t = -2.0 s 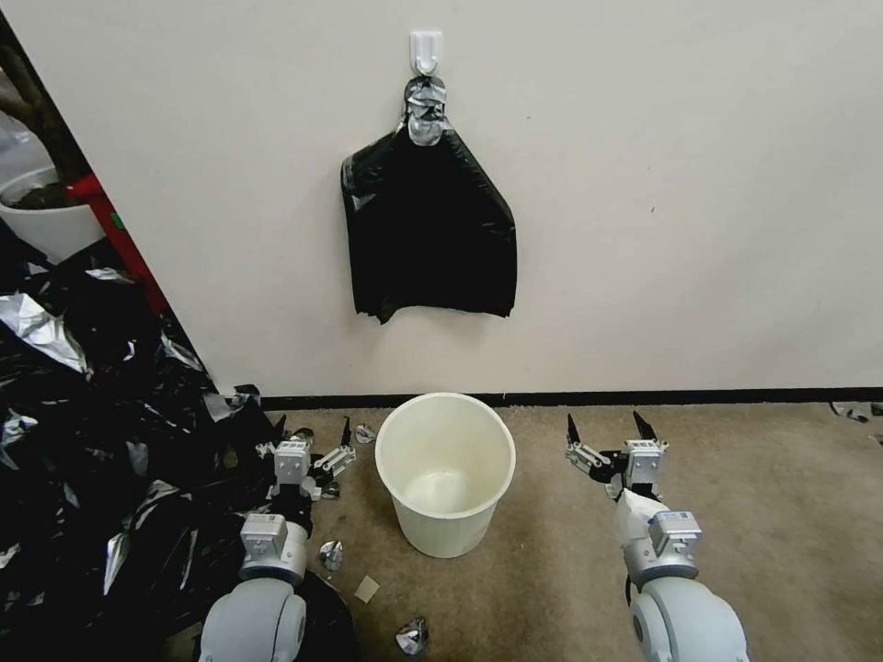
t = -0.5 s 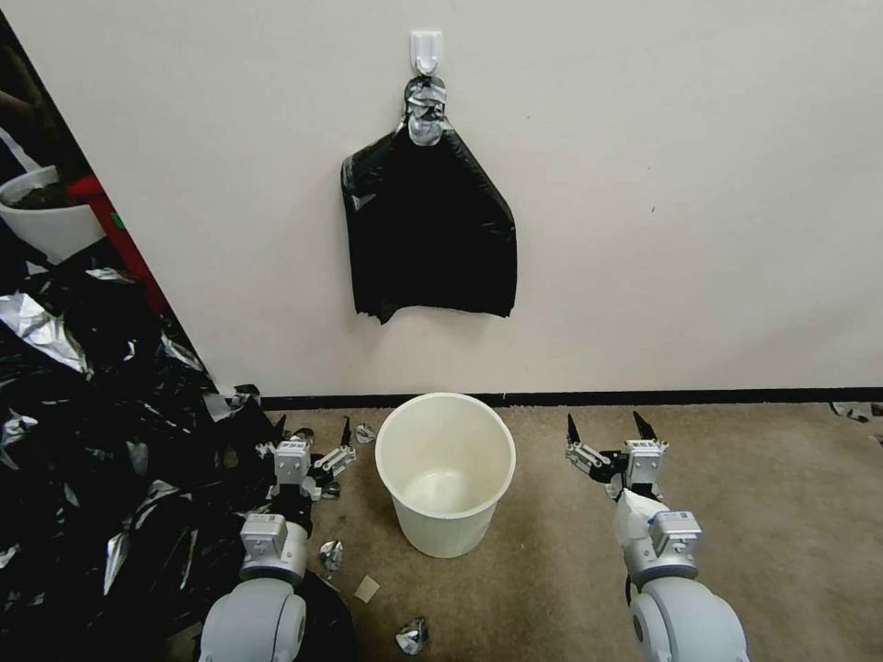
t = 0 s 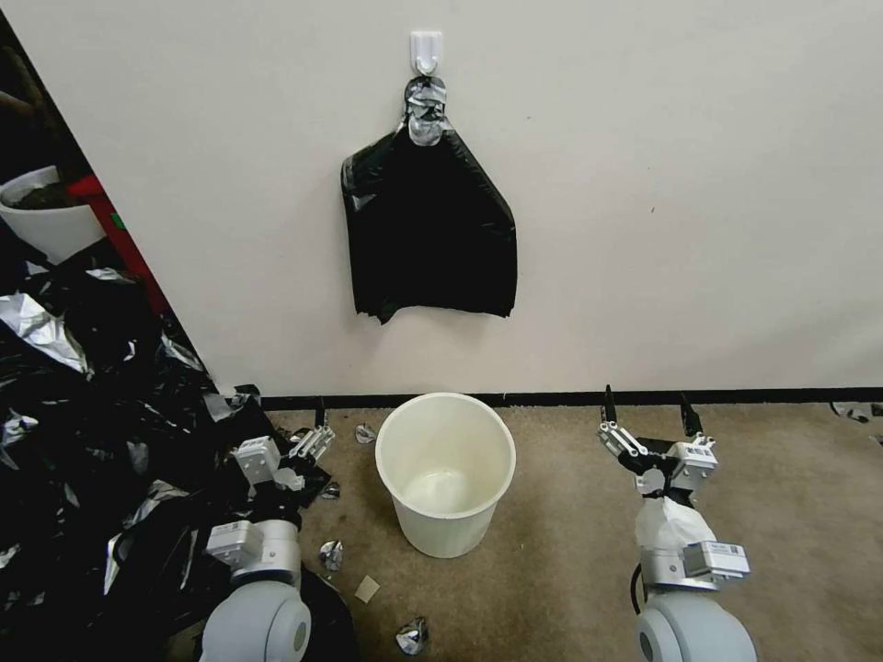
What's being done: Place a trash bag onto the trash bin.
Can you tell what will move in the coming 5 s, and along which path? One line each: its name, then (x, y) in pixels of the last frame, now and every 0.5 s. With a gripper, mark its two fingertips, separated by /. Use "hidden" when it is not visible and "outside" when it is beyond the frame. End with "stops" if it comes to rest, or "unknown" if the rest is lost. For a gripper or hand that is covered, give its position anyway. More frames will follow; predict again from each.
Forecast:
robot's left gripper: (259, 415)/(322, 399) (236, 388)/(307, 383) (253, 395)/(322, 395) (251, 414)/(317, 405) (202, 428)/(278, 418) (195, 425)/(275, 414) (198, 431)/(276, 421) (207, 439)/(283, 430) (213, 449)/(287, 438) (203, 453)/(277, 441) (194, 434)/(265, 419)
robot's right gripper: (681, 398)/(609, 388) (656, 387)/(584, 390) (641, 395)/(572, 398) (540, 317)/(490, 316) (425, 177)/(387, 161) (444, 161)/(411, 138) (440, 129)/(408, 106) (437, 117)/(423, 106) (428, 109)/(428, 109) (402, 130)/(402, 130) (384, 260)/(384, 260)

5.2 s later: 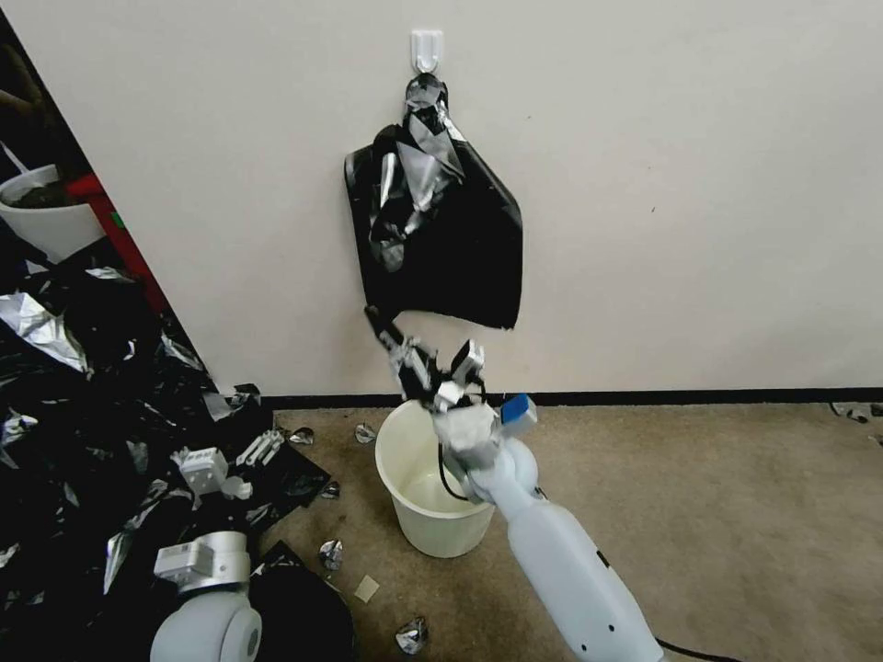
robot's left gripper: (200, 415)/(269, 401) (205, 390)/(273, 380) (202, 408)/(270, 396) (198, 417)/(266, 403) (197, 415)/(266, 401) (198, 415)/(266, 401) (201, 417)/(268, 403) (200, 419)/(267, 405) (197, 419)/(265, 405) (186, 384)/(256, 369) (199, 305)/(270, 302)
robot's right gripper: (368, 311)/(368, 311) (420, 252)/(418, 252) (467, 187)/(426, 203) (491, 176)/(430, 212) (481, 186)/(449, 209) (474, 193)/(468, 197) (483, 181)/(445, 210) (487, 182)/(446, 217) (470, 181)/(460, 189) (449, 203)/(449, 204) (459, 258)/(459, 258)

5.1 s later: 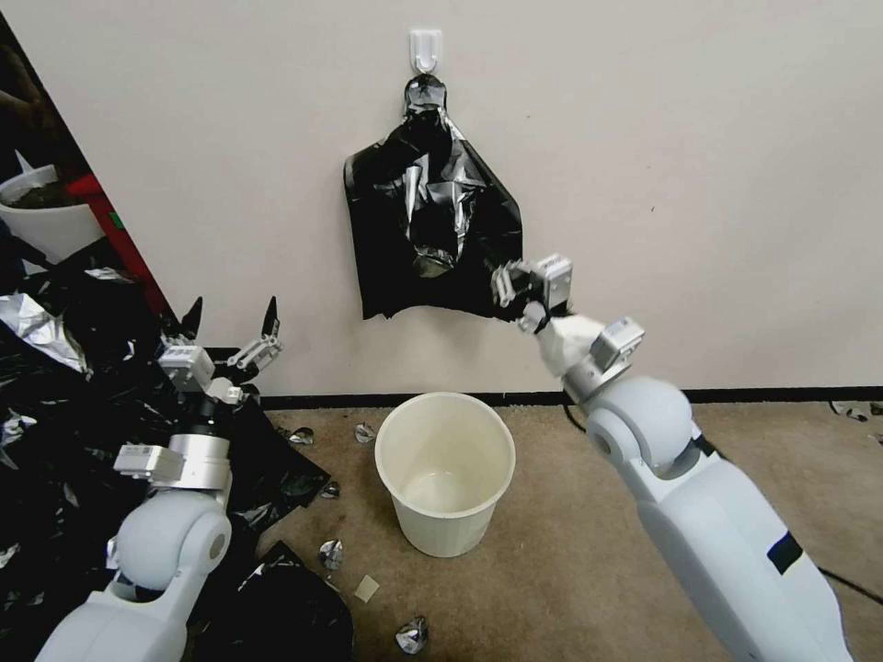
black trash bag: (435, 221) (435, 221) (435, 221) (435, 221) (435, 220) (439, 224) (444, 229) (446, 227) (450, 226) (449, 226) (447, 234)
robot's left gripper: (204, 302)/(275, 301) (208, 332)/(278, 328) (204, 338)/(275, 333) (196, 343)/(268, 337) (198, 337)/(269, 331) (196, 293)/(266, 289) (260, 190)/(318, 195) (384, 149)/(438, 180) (403, 171)/(447, 206) (413, 183)/(432, 197) (397, 231)/(397, 231)
robot's right gripper: (479, 241)/(478, 242) (472, 205)/(436, 222) (496, 186)/(435, 222) (475, 195)/(444, 212) (464, 223)/(464, 223) (445, 227)/(445, 227) (451, 258)/(451, 258) (463, 234)/(462, 235) (462, 226)/(462, 226) (472, 224)/(471, 224) (486, 271)/(486, 271)

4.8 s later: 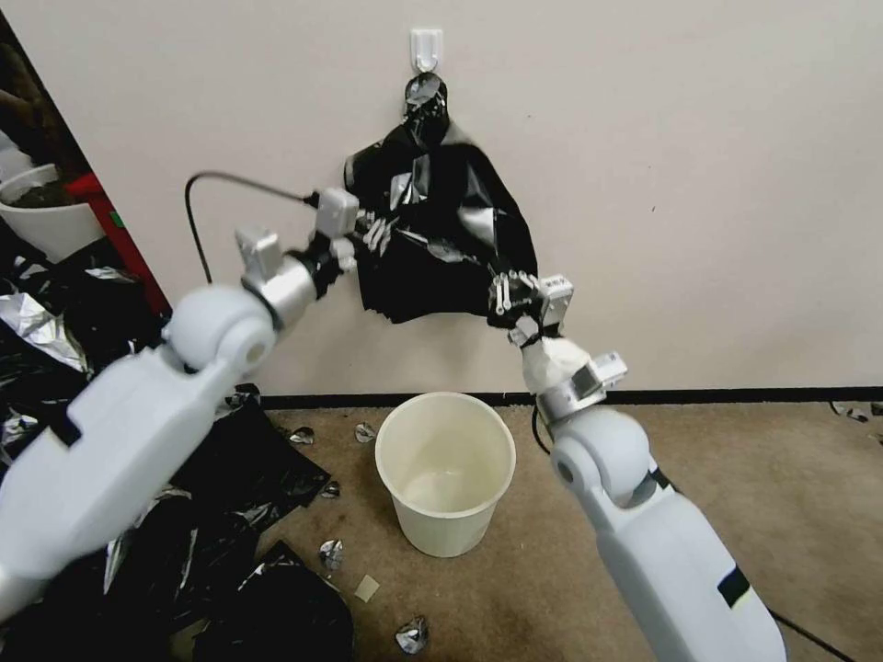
black trash bag: (444, 229) (451, 240) (455, 253) (459, 252) (457, 253) (452, 255) (447, 256) (442, 268) (440, 316) (437, 364) (449, 388)
robot's left gripper: (407, 198)/(412, 201) (371, 266)/(372, 266) (358, 302)/(358, 302) (355, 240)/(374, 249) (373, 233)/(419, 265) (398, 246)/(425, 264) (391, 250)/(391, 250) (382, 304)/(382, 304) (382, 312)/(382, 312) (384, 299)/(385, 299) (396, 335)/(396, 335)
robot's right gripper: (485, 238)/(485, 238) (481, 298)/(480, 298) (484, 343)/(483, 343) (482, 317)/(481, 317) (477, 315)/(477, 315) (479, 314)/(479, 314) (480, 324)/(479, 324) (483, 372)/(483, 372) (495, 364)/(494, 364) (494, 320)/(494, 320) (507, 344)/(507, 344)

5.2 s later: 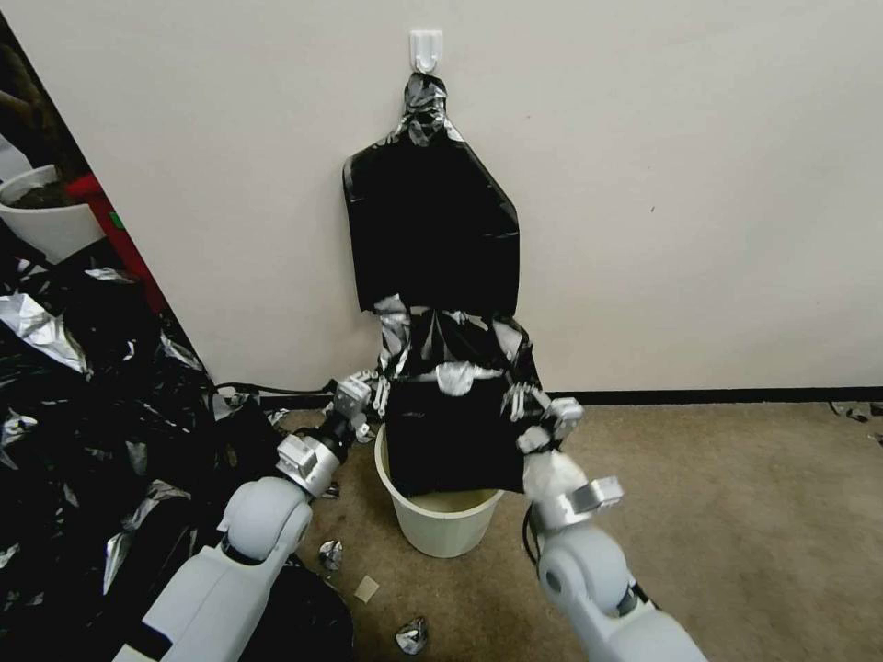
black trash bag: (454, 397) (454, 409) (455, 420) (446, 445) (437, 467) (436, 475) stops
robot's left gripper: (402, 351)/(402, 351) (392, 359)/(393, 359) (409, 431)/(409, 431) (372, 479)/(372, 479) (362, 504)/(363, 504) (363, 499)/(364, 499) (363, 510)/(370, 511) (336, 518)/(375, 528) (277, 388)/(348, 394) (230, 393)/(302, 384) (235, 400)/(305, 389)
robot's right gripper: (507, 353)/(507, 353) (473, 389)/(473, 389) (518, 448)/(518, 448) (511, 492)/(511, 492) (511, 510)/(510, 510) (505, 518)/(505, 518) (510, 520)/(504, 520) (537, 539)/(496, 539) (530, 379)/(477, 383) (506, 385)/(468, 406) (486, 400)/(463, 415)

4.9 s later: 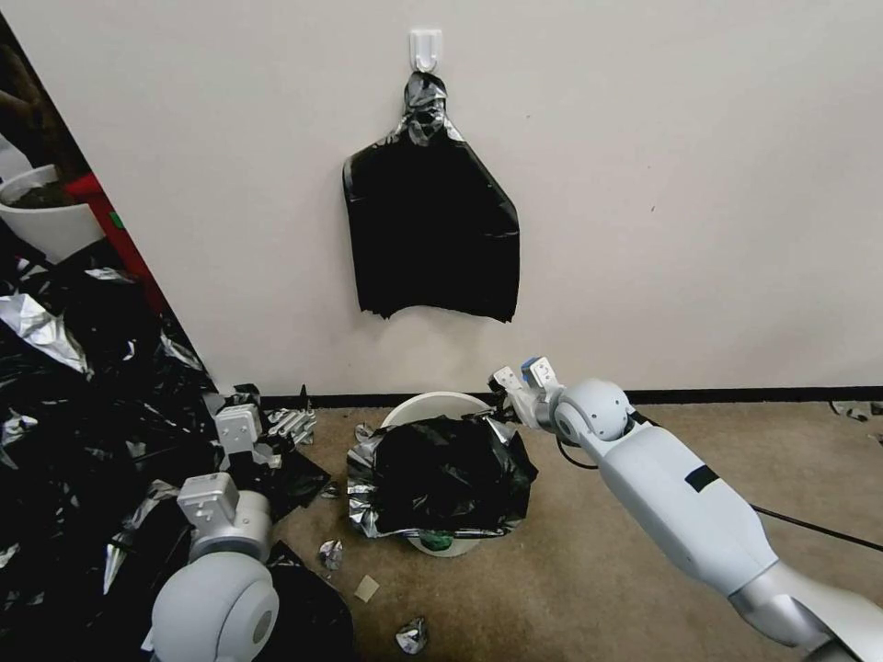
black trash bag: (440, 479) (449, 462) (458, 446) (465, 438) (464, 462) (463, 462) (461, 462) (461, 458) (461, 454) stops
white trash bin: (444, 473) (462, 466) (480, 459) (493, 457) (491, 474) stops
robot's left gripper: (234, 400)/(304, 389) (240, 401)/(309, 389) (228, 400)/(298, 385) (227, 404)/(297, 389) (229, 401)/(298, 387) (232, 417)/(296, 402) (274, 416)/(331, 400) (359, 428)/(407, 415) (413, 455)/(462, 445) (430, 462)/(458, 459) (422, 472)/(425, 472)
robot's right gripper: (493, 398)/(465, 417) (480, 408)/(470, 412) (523, 427)/(521, 425) (553, 468)/(550, 465) (567, 433)/(540, 412) (515, 424)/(460, 424) (479, 436)/(456, 437) (483, 428)/(483, 428) (484, 435)/(483, 435) (482, 440)/(481, 440) (508, 418)/(508, 418)

